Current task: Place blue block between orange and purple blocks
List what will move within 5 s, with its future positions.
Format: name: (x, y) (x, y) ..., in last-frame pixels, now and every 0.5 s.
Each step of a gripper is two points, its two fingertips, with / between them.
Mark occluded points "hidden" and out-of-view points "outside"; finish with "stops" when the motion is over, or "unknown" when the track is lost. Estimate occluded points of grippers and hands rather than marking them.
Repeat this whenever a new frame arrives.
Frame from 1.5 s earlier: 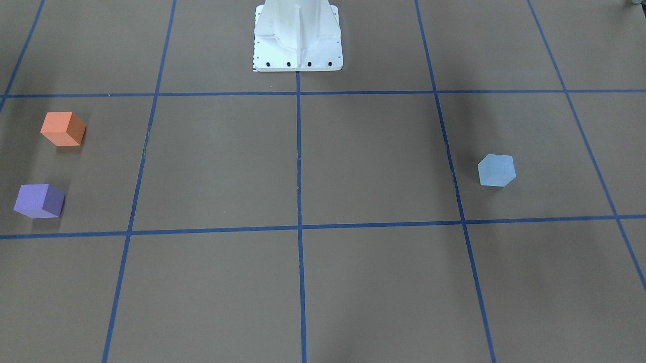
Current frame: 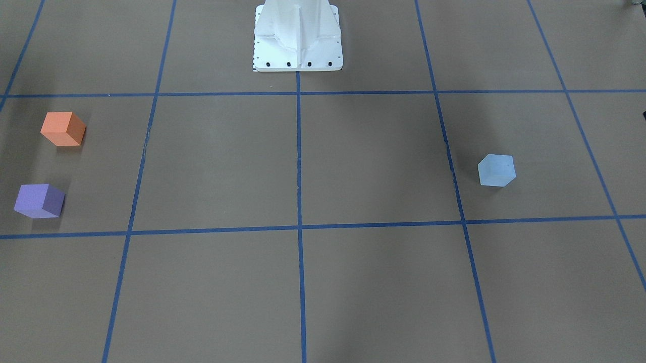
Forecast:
light blue block: (497, 170) (497, 170) (497, 170) (497, 170) (497, 170) (497, 170) (497, 170) (492, 167) (475, 163) (416, 167) (358, 171)
robot's left gripper: outside/(643, 119) (590, 146)/(548, 139) (546, 153)/(507, 152) (534, 160)/(496, 160) (530, 171)/(494, 170) (528, 173)/(492, 172) (521, 171)/(486, 170) (511, 169)/(479, 168) (495, 153)/(473, 152) (459, 151)/(435, 150) (369, 166)/(344, 165)

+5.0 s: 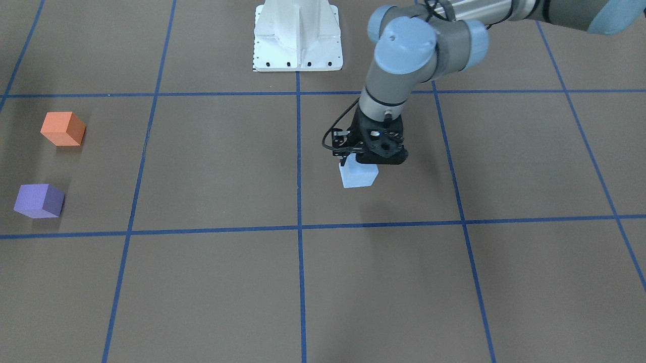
light blue block: (358, 171) (333, 177) (308, 182) (305, 186) stops
robot's left gripper: (369, 166)/(344, 165) (315, 181)/(292, 180) (313, 180)/(290, 179) (317, 181)/(293, 181) (324, 180)/(289, 180) (337, 180)/(297, 180) (408, 169)/(365, 166) (476, 162)/(432, 157) (527, 158)/(481, 153) (573, 156)/(525, 150) (583, 157)/(535, 150)
robot's right gripper: outside outside outside outside outside outside outside (101, 154)/(47, 156) (224, 153)/(176, 158) (290, 164)/(248, 172) (322, 177)/(283, 184)

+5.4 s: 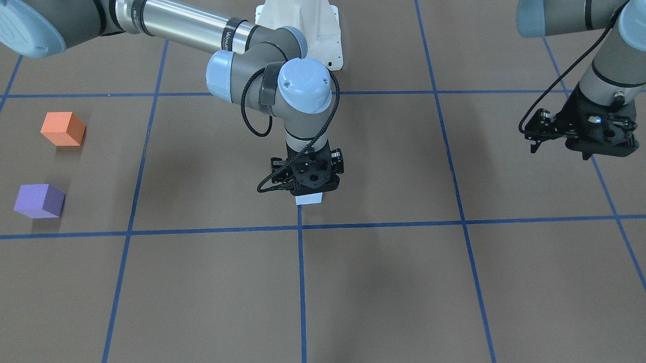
light blue block: (308, 188) (308, 188) (308, 188) (308, 188) (309, 188) (279, 181) (225, 168) (171, 156) (124, 148) (80, 145) (60, 150)
robot's right gripper: (326, 181)/(289, 187) (324, 182)/(288, 187) (321, 181)/(286, 185) (321, 182)/(287, 187) (325, 184)/(291, 189) (323, 185)/(301, 188) (302, 162)/(276, 164) (204, 152)/(174, 152) (130, 143)/(99, 144) (85, 141)/(56, 144) (48, 146)/(22, 149)

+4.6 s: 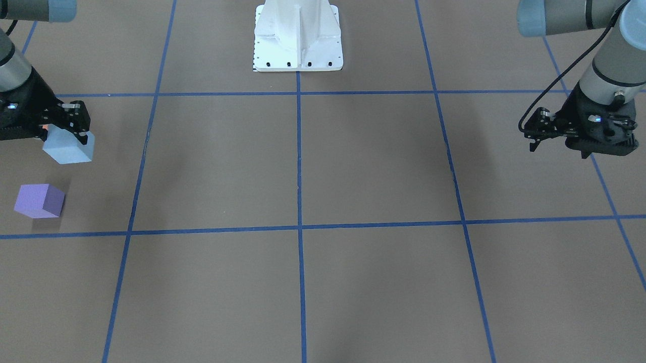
light blue block: (69, 144) (57, 152) (44, 159) (42, 162) (53, 160) stops
robot's left gripper: (582, 155)/(534, 149) (582, 155)/(534, 149) (582, 155)/(534, 149) (582, 155)/(534, 149) (582, 155)/(533, 148) (581, 154)/(533, 148) (581, 153)/(533, 147) (582, 151)/(534, 145) (582, 151)/(534, 145) (590, 150)/(541, 144) outside/(610, 134)
robot's right gripper: (73, 140)/(45, 143) (47, 149)/(21, 153) (50, 156)/(25, 160) (52, 163)/(28, 166) (66, 159)/(42, 162) (67, 158)/(44, 161) (66, 159)/(43, 161) (68, 159)/(41, 162) (62, 156)/(24, 160) (12, 142)/outside outside

